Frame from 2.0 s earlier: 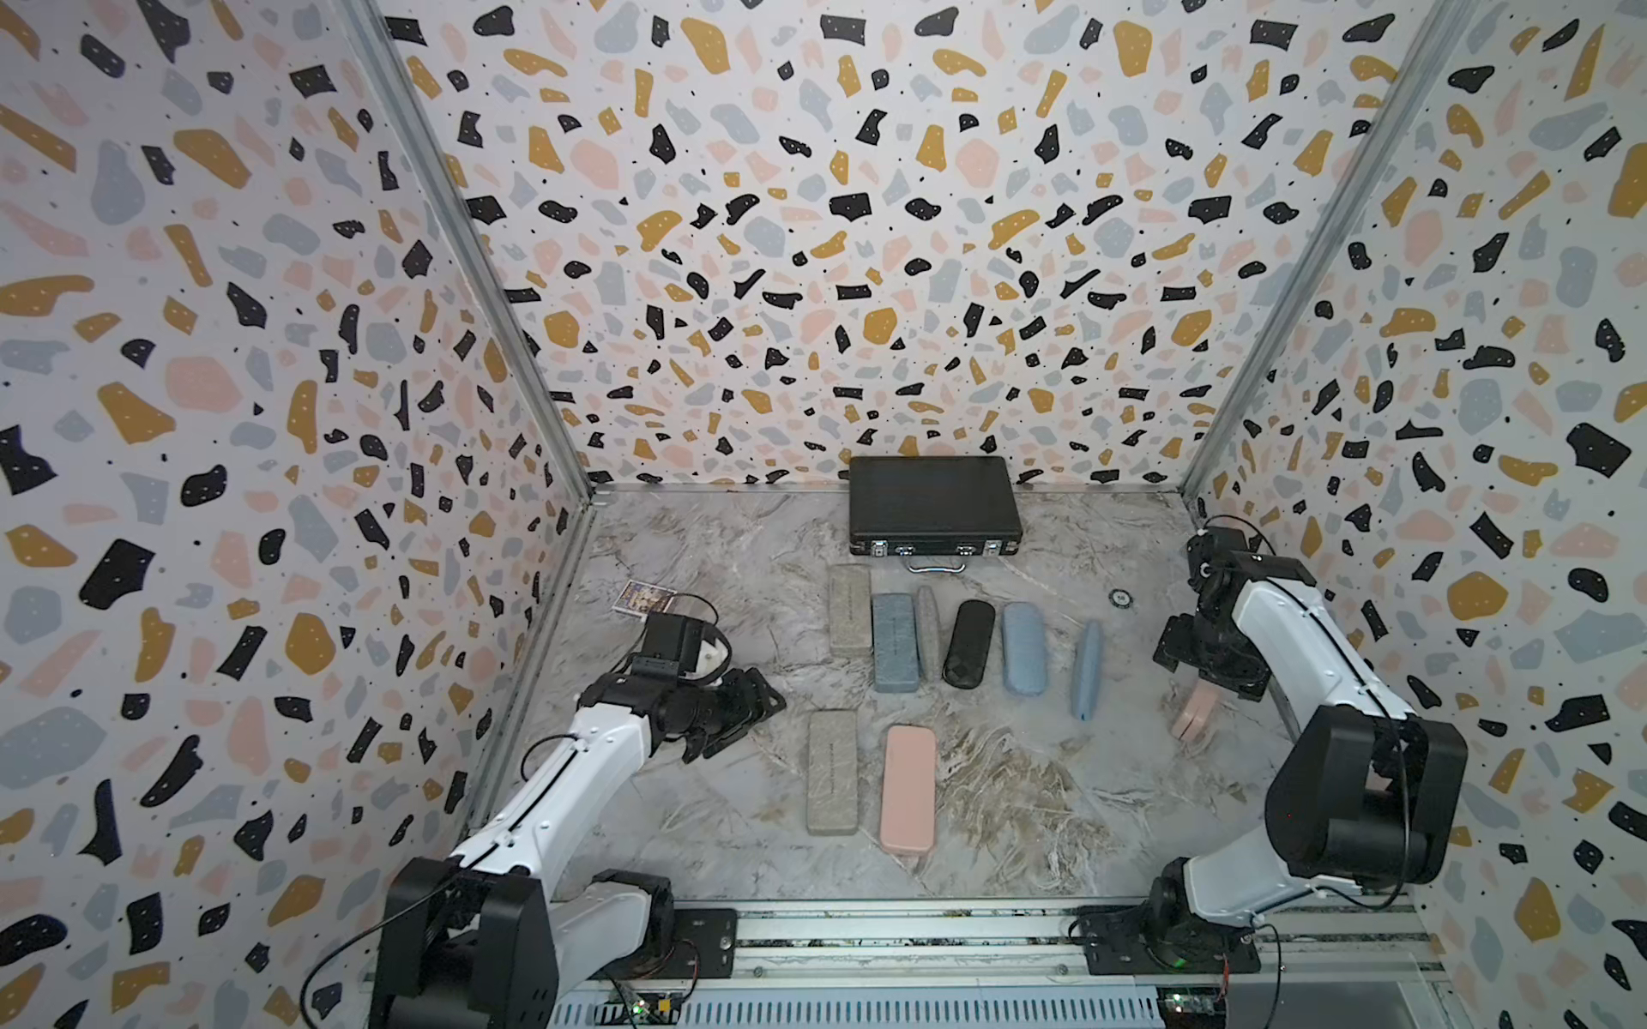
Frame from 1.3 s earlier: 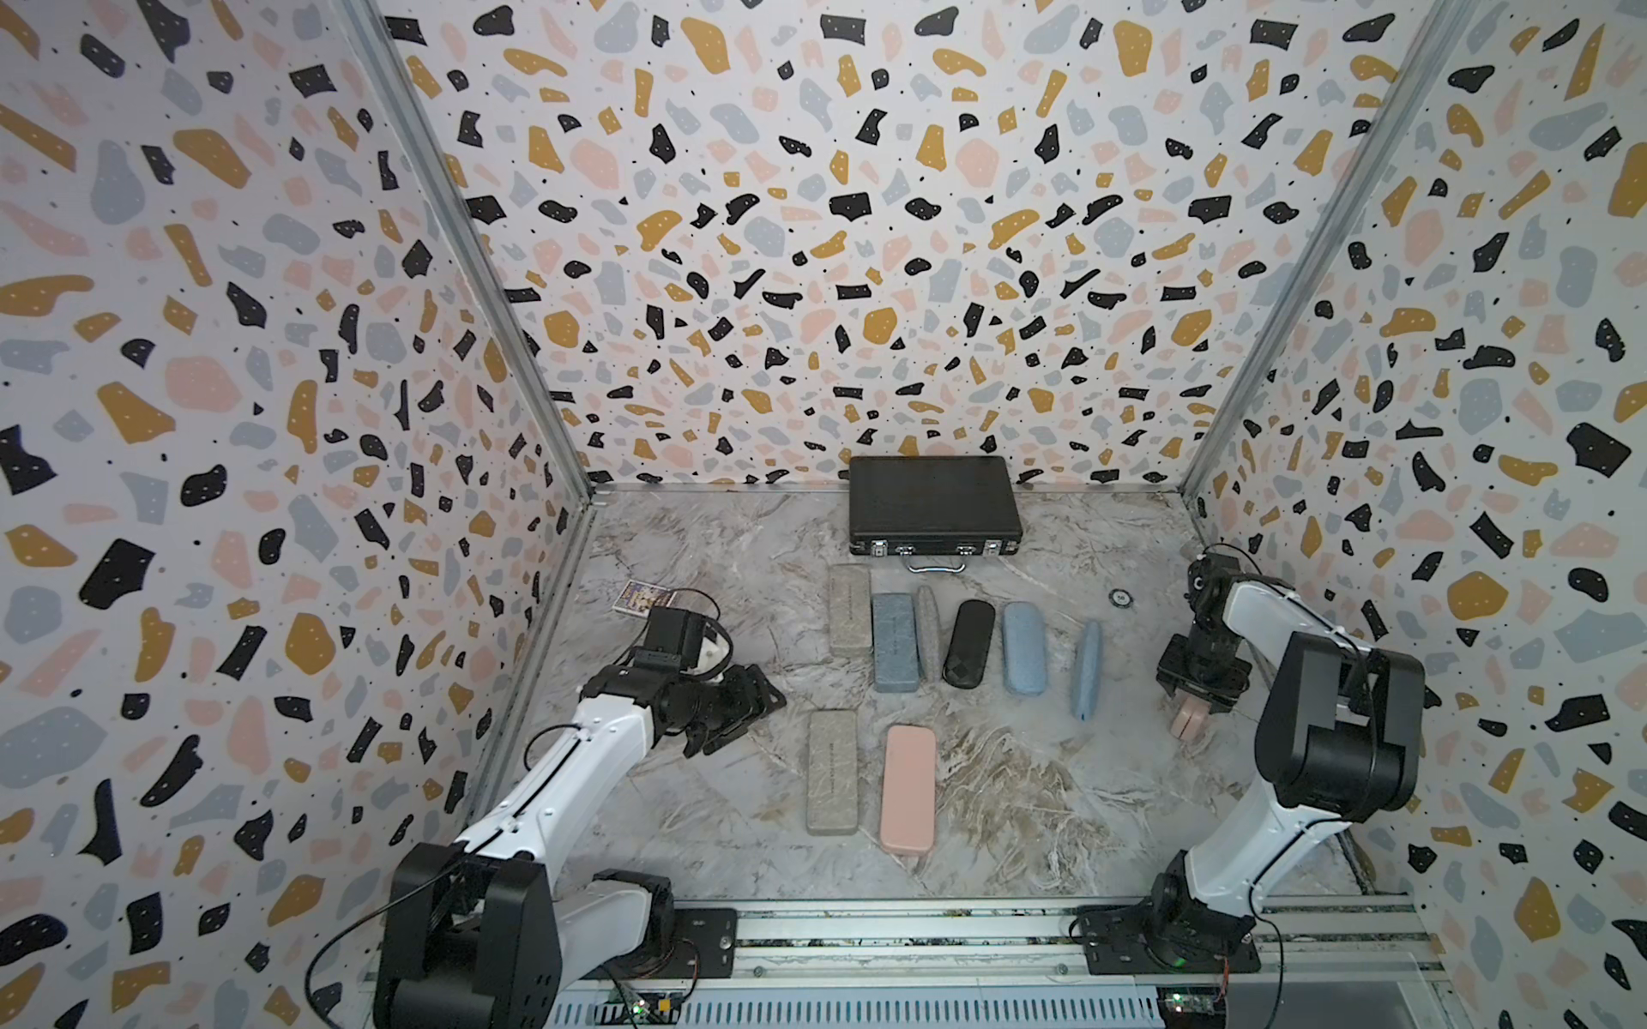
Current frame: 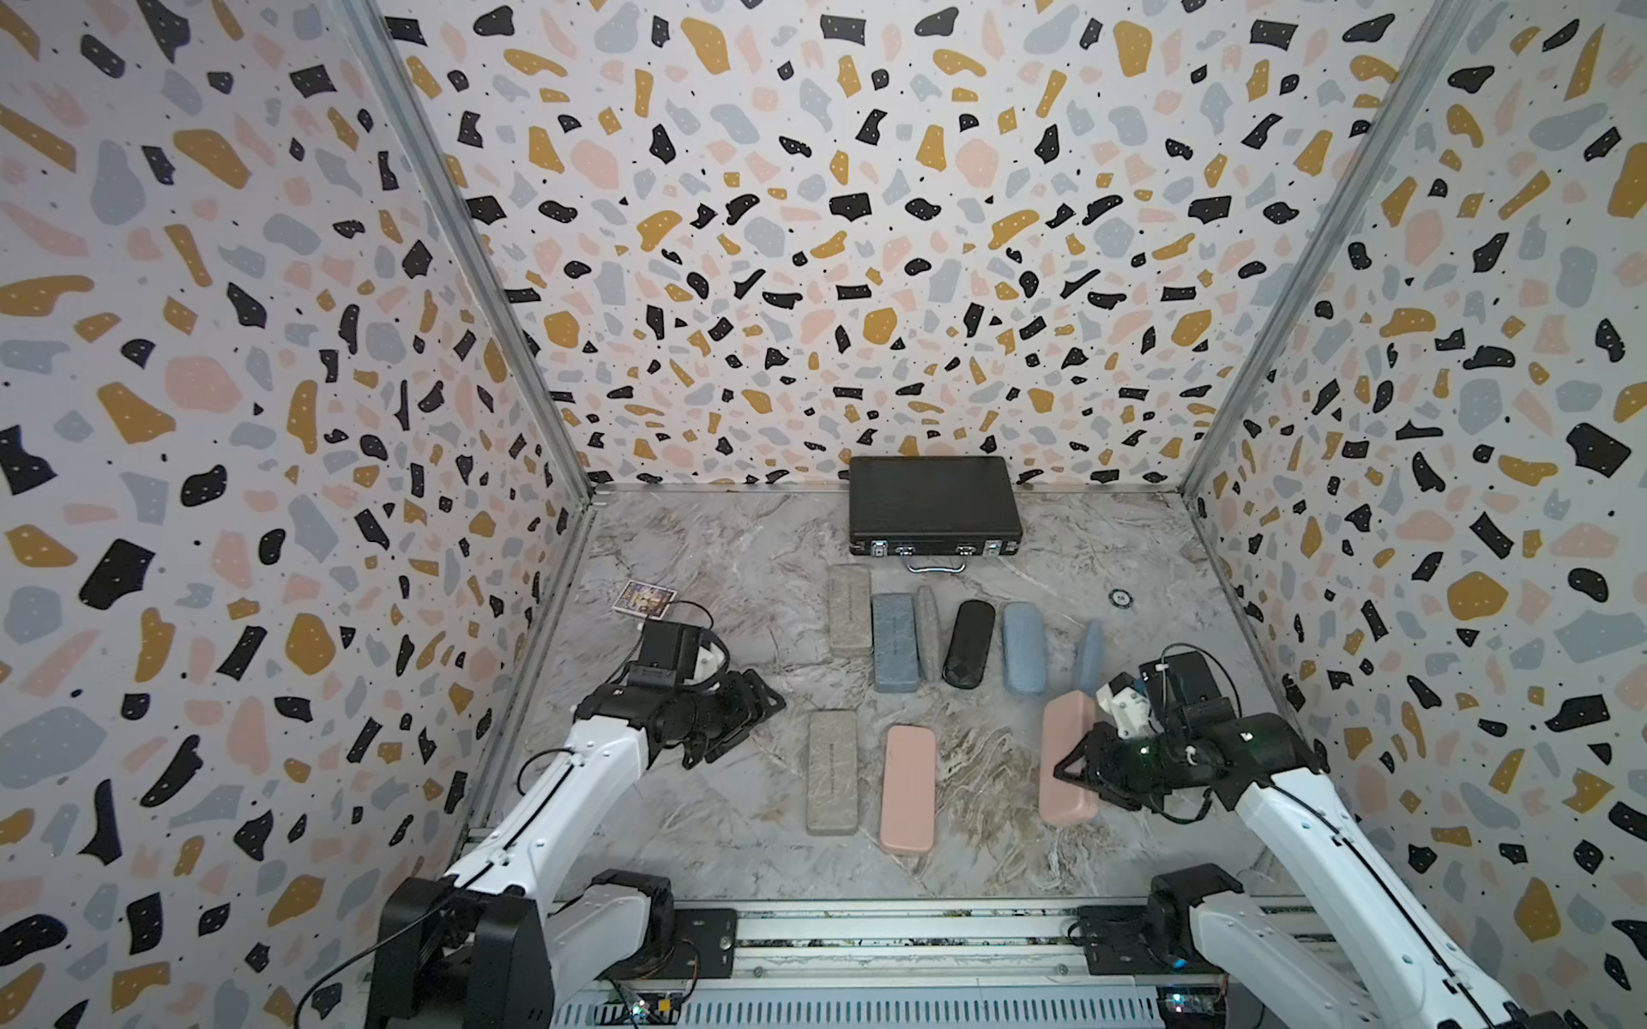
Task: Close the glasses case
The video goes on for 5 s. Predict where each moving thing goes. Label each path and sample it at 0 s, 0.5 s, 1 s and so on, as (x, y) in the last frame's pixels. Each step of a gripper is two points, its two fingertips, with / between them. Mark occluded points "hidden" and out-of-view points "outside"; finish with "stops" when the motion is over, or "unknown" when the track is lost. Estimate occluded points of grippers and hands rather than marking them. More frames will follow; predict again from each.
pink glasses case: (1068, 756) (1009, 785) (968, 774) stops
robot's left gripper: (748, 731)/(783, 703) (752, 734)/(785, 705) (754, 732)/(787, 703) (755, 731)/(787, 702) (759, 725)/(793, 695) (767, 649)/(817, 620) (794, 616)/(851, 608) (809, 611)/(866, 612) (819, 611)/(876, 613) stops
robot's right gripper: (1055, 773)/(1072, 783) (998, 799)/(1014, 806) (957, 792)/(973, 798) (938, 798)/(968, 808) (961, 796)/(1005, 807) (996, 773)/(1050, 784) (1009, 753)/(1065, 766) stops

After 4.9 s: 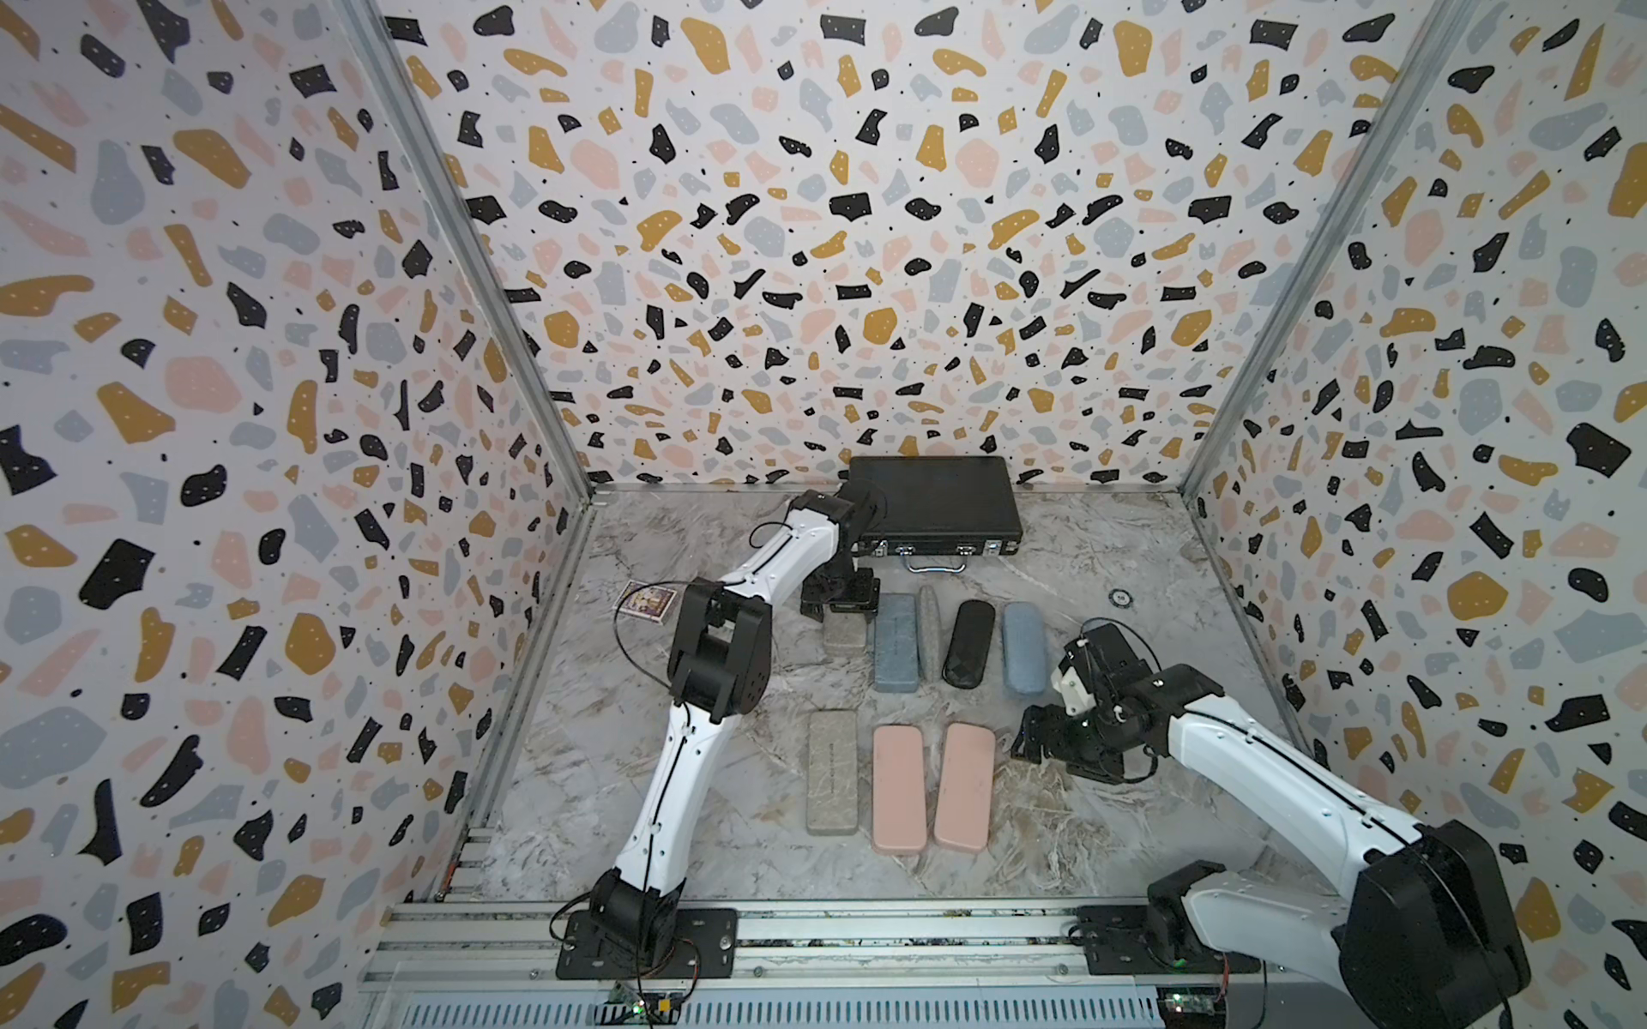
grey rectangular glasses case: (847, 610) (844, 610) (821, 594) (763, 676) (735, 737) (752, 764) (767, 777) stops
robot's left gripper: (828, 619)/(872, 620) (831, 618)/(869, 619) (803, 603)/(843, 604) (727, 681)/(771, 680) (711, 766)/(758, 757) (729, 789)/(775, 781) (751, 792)/(796, 787) (754, 795)/(805, 789) (747, 795)/(804, 789) (737, 789)/(797, 782) (732, 789)/(793, 781)
robot's right gripper: (1013, 753)/(1066, 768) (1012, 755)/(1065, 770) (1011, 754)/(1063, 770) (1010, 757)/(1062, 772) (1003, 717)/(1055, 731) (989, 663)/(1039, 675) (960, 610)/(1009, 619) (893, 593)/(941, 594) (862, 613)/(909, 609) (866, 634)/(913, 629) (869, 649)/(917, 644)

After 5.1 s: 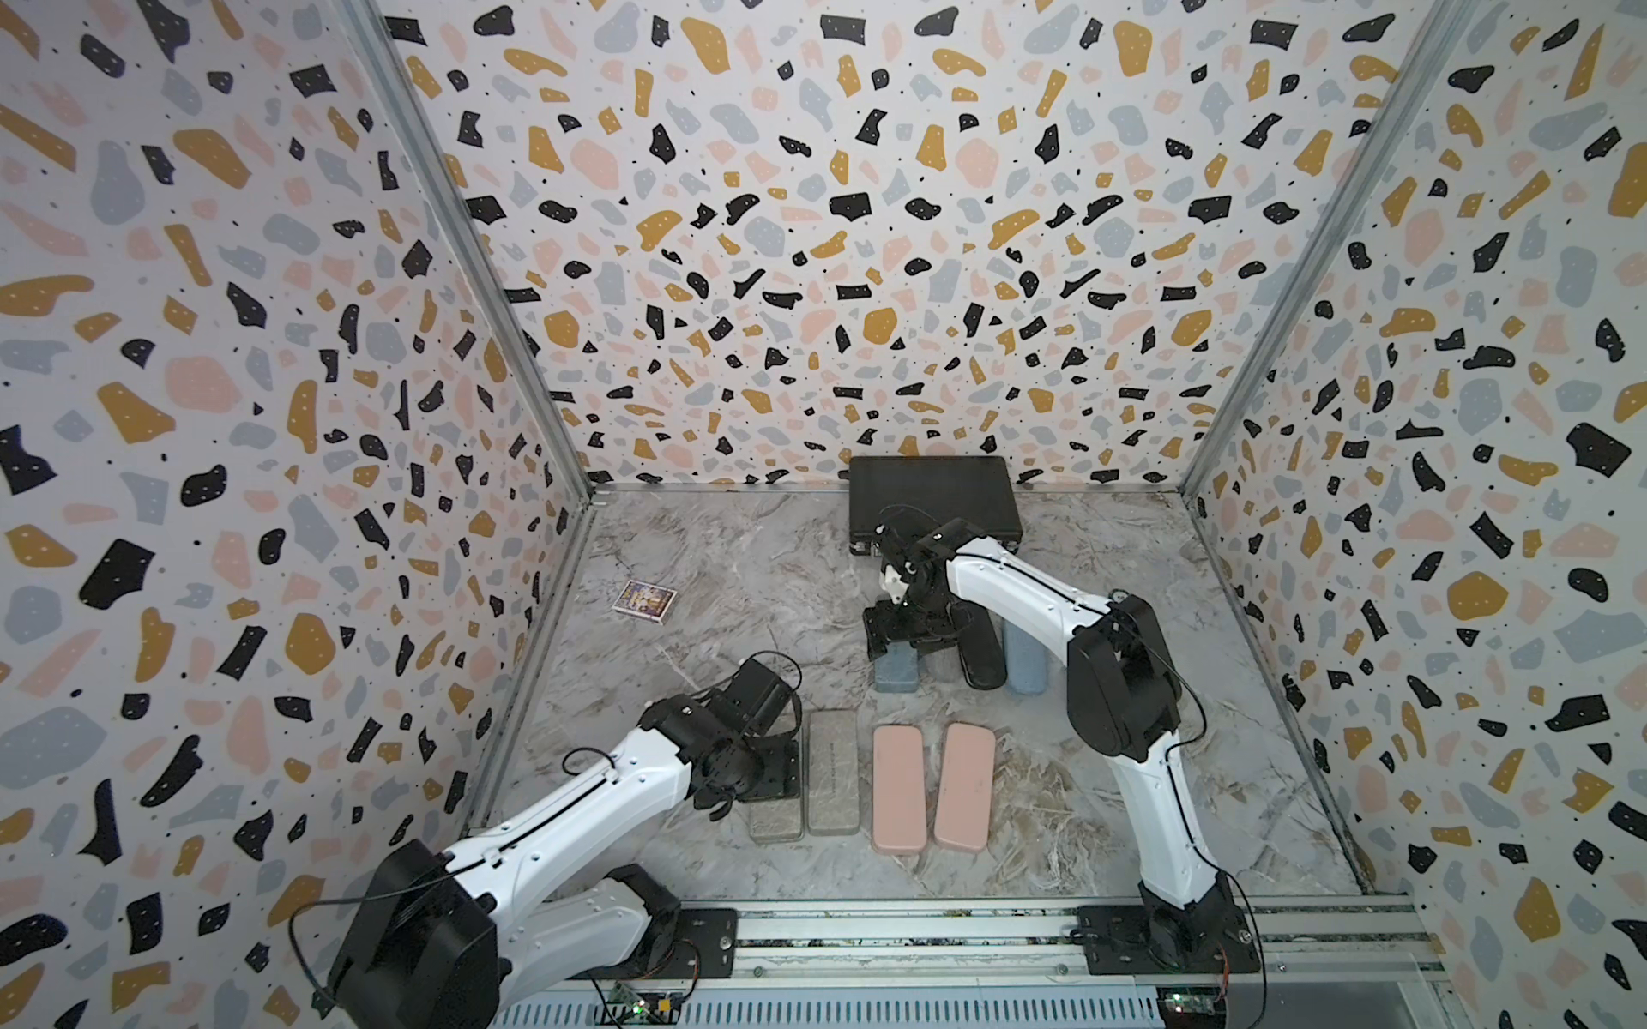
blue rectangular glasses case: (895, 641) (895, 641) (896, 641) (898, 638) (900, 606) (972, 631) (1073, 748) (1063, 771) (1054, 790) stops
robot's left gripper: (732, 789)/(793, 781) (732, 789)/(793, 781) (731, 788)/(792, 780) (732, 785)/(794, 777) (733, 776)/(794, 766) (731, 759)/(794, 747) (721, 752)/(783, 736) (705, 760)/(765, 739) (689, 758)/(748, 730) (677, 758)/(734, 725) (671, 704)/(728, 667)
robot's right gripper: (871, 656)/(919, 651) (874, 661)/(922, 656) (872, 660)/(914, 655) (874, 660)/(913, 655) (873, 619)/(913, 615) (949, 649)/(994, 642) (1050, 770)/(1101, 769) (1048, 799)/(1098, 800) (1026, 808)/(1074, 812) stops

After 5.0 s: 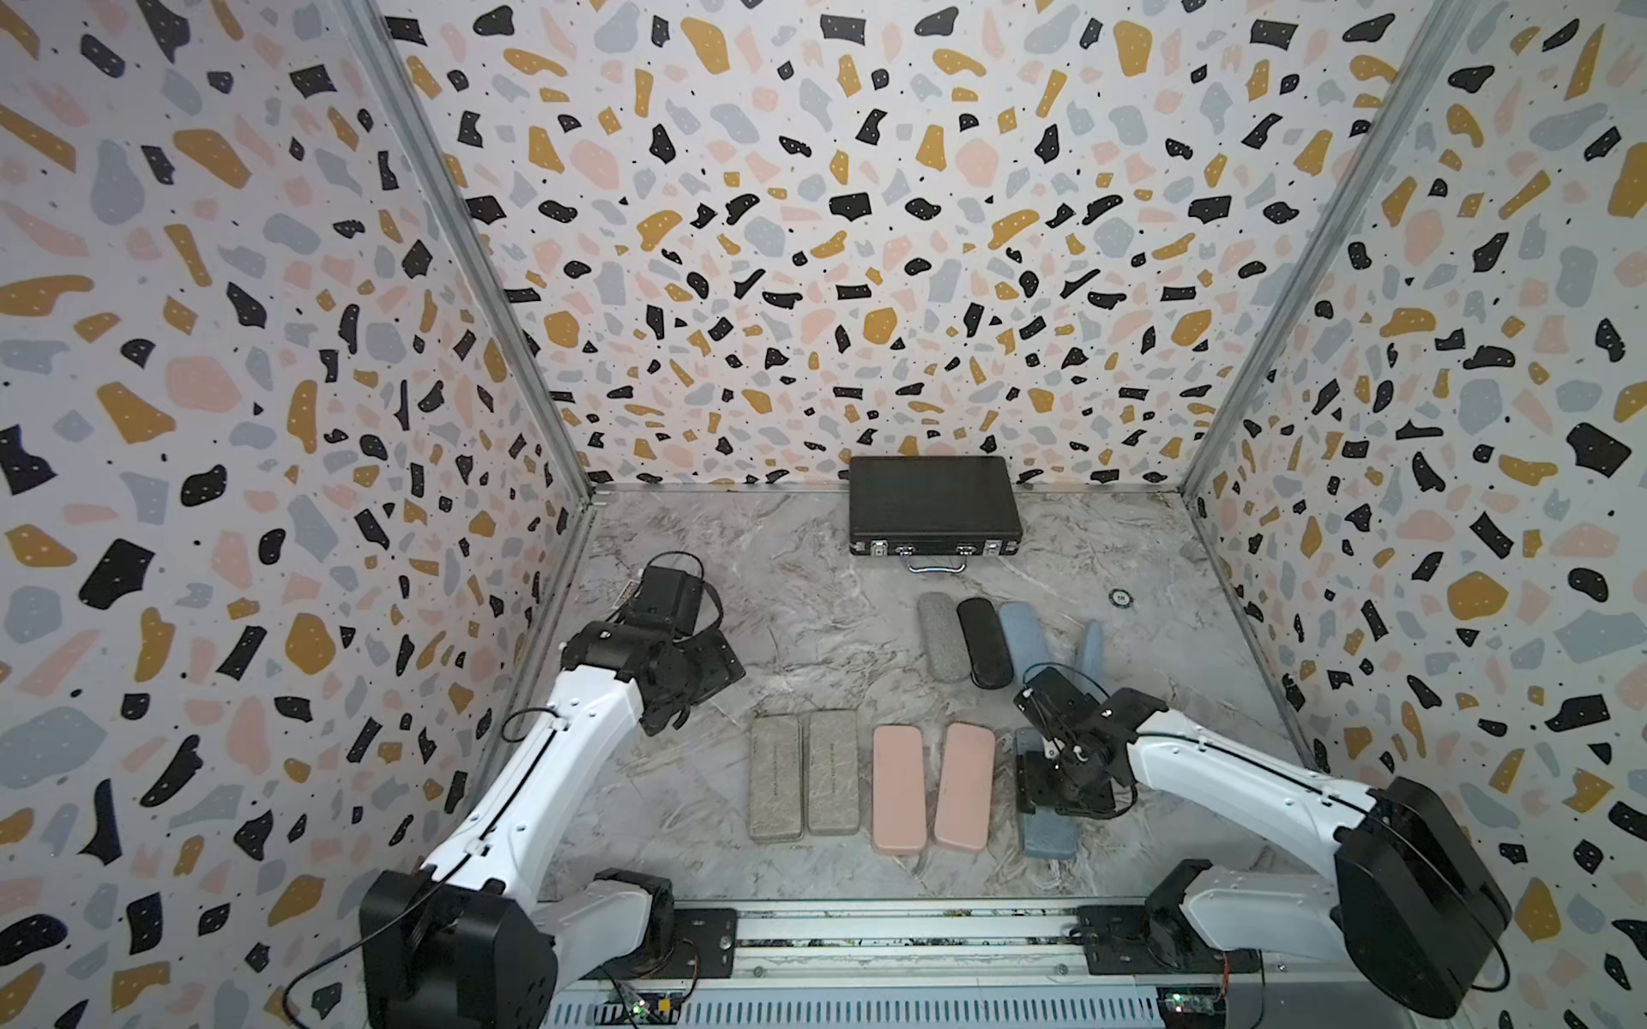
robot's left gripper: (671, 707)/(728, 670) (663, 705)/(720, 666) (683, 733)/(707, 718) (707, 755)/(709, 754) (713, 784)/(714, 783) (724, 786)/(725, 785) (738, 781)/(739, 780) (749, 779)/(751, 778) (760, 780)/(761, 779) stops
robot's right gripper: (1020, 803)/(1071, 808) (1056, 733)/(1117, 737) (1141, 734)/(1143, 734) (1118, 779)/(1118, 780) (1093, 792)/(1094, 792) (1072, 793)/(1073, 793) (1060, 798)/(1061, 798) (1048, 792)/(1048, 792) (1023, 782)/(1023, 782) (1018, 781)/(1019, 781) (1029, 791)/(1029, 791)

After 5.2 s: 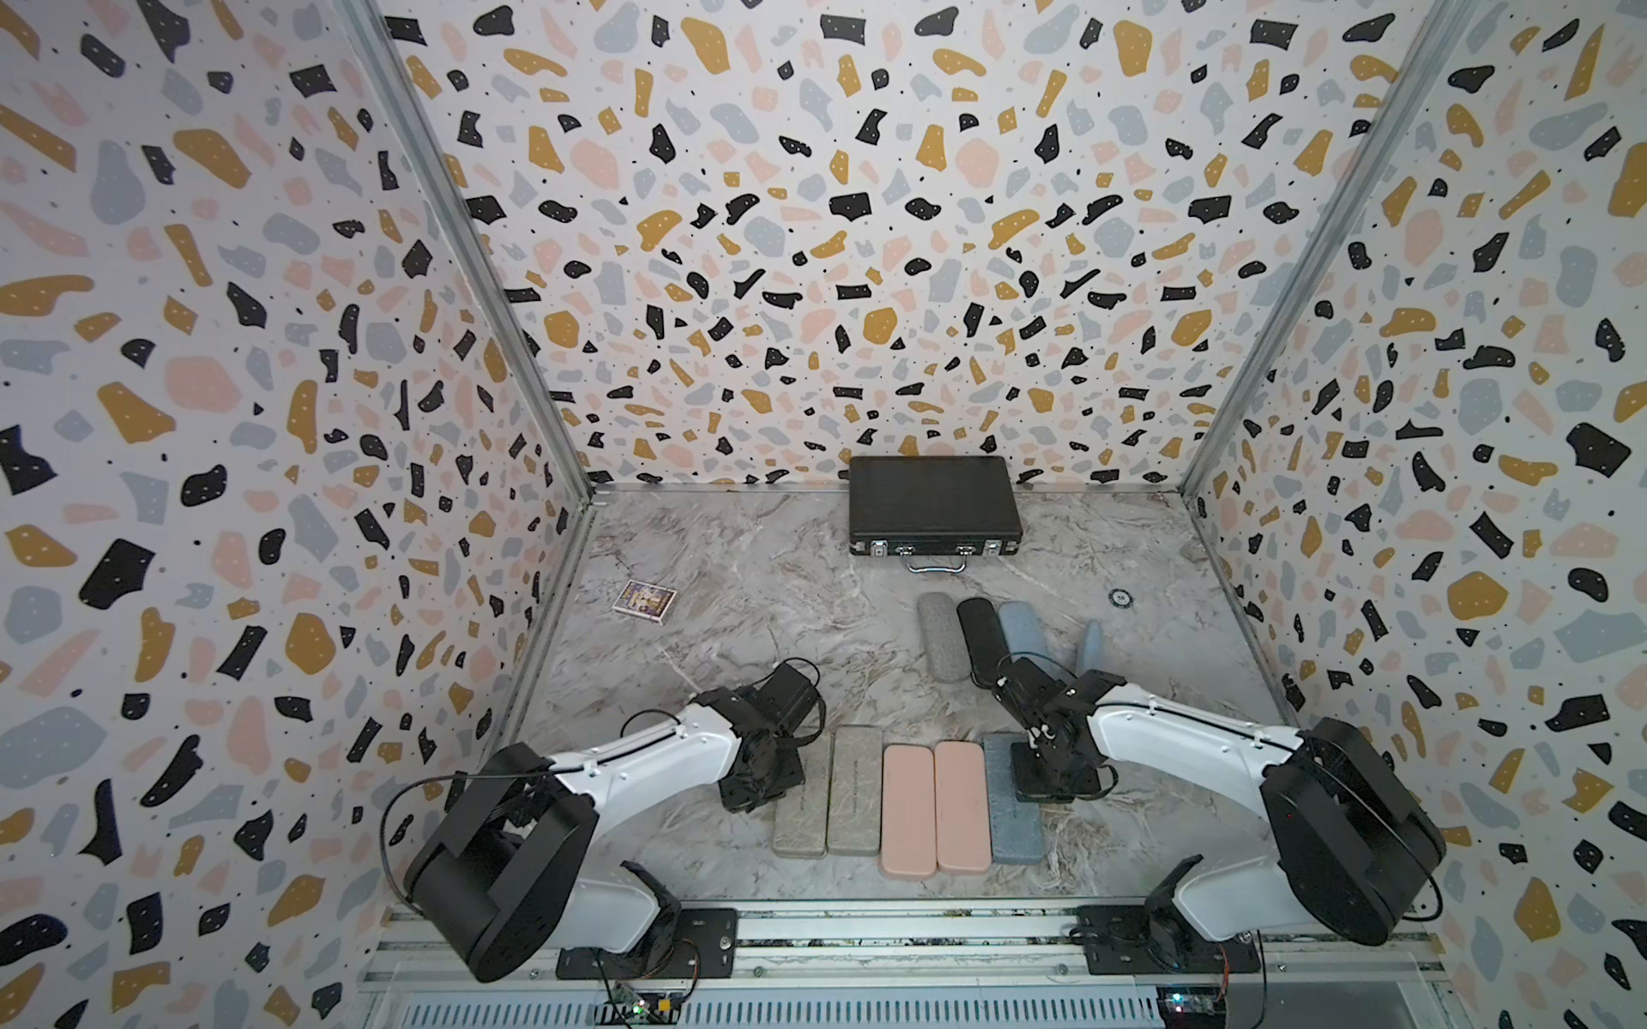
robot's left gripper: (773, 794)/(775, 793) (776, 795)/(777, 795) (782, 798)/(784, 798) (779, 803)/(781, 802) (738, 796)/(768, 785) (720, 786)/(755, 772) (720, 784)/(756, 772) stops
robot's right gripper: (1038, 799)/(1038, 799) (1043, 799)/(1044, 799) (1050, 789)/(1053, 788) (1061, 760)/(1080, 759) (1035, 672)/(1080, 671) (1010, 660)/(1052, 659) (1012, 651)/(1054, 651) (1011, 651)/(1049, 651) (1009, 643)/(1042, 643) stops

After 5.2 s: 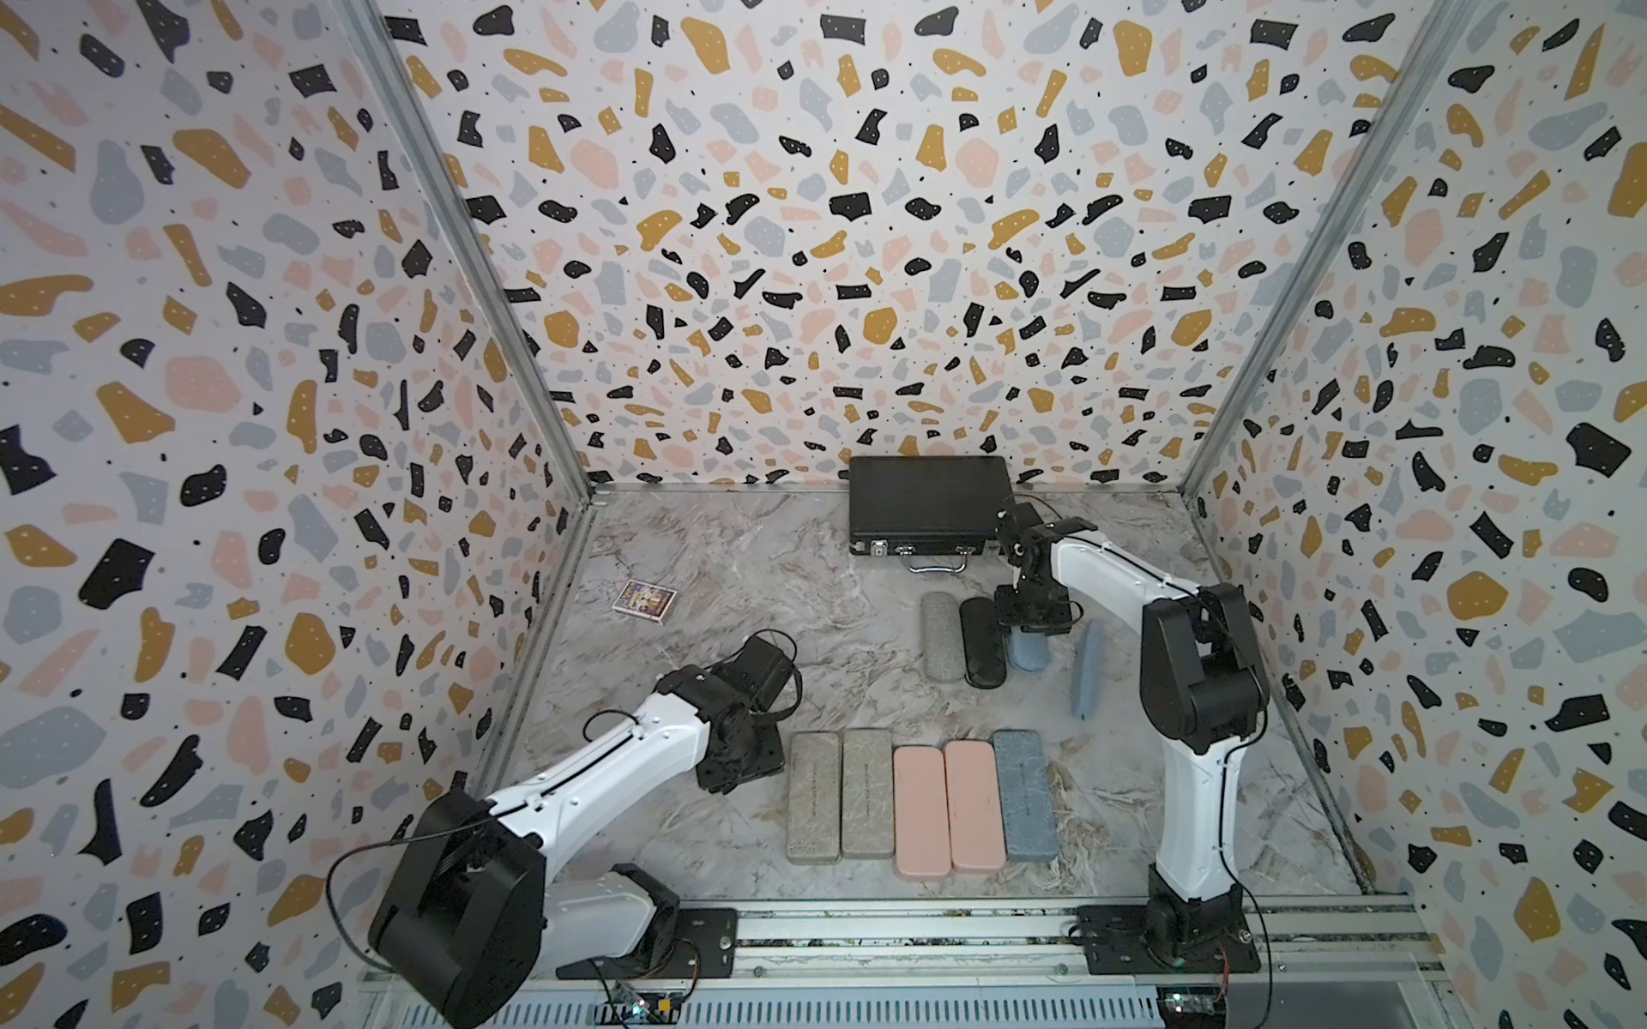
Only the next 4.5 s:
grey oval glasses case: (942, 635) (942, 635) (942, 635) (942, 635) (942, 635) (942, 635) (926, 633) (914, 633) (910, 638) (905, 647)
black oval glasses case: (983, 643) (983, 643) (983, 643) (983, 643) (983, 643) (983, 643) (965, 645) (952, 646) stops
light blue oval glasses case: (1027, 625) (1031, 619) (1035, 615) (1038, 617) (1039, 616) (1037, 623) (1017, 633) (1006, 641) stops
robot's left gripper: (733, 775)/(768, 764) (736, 768)/(770, 758) (736, 765)/(770, 754) (736, 767)/(771, 756) (738, 762)/(772, 752) (774, 711)/(806, 703) (820, 683)/(845, 678) (851, 640)/(868, 637) (879, 636)/(880, 635) (891, 646)/(893, 646)
robot's right gripper: (1008, 633)/(1045, 633) (1012, 628)/(1044, 628) (1015, 627)/(1054, 627) (1008, 619)/(1059, 620) (1015, 623)/(1059, 626) (1014, 631)/(1051, 634) (992, 643)/(1029, 645) (977, 648)/(1014, 649) stops

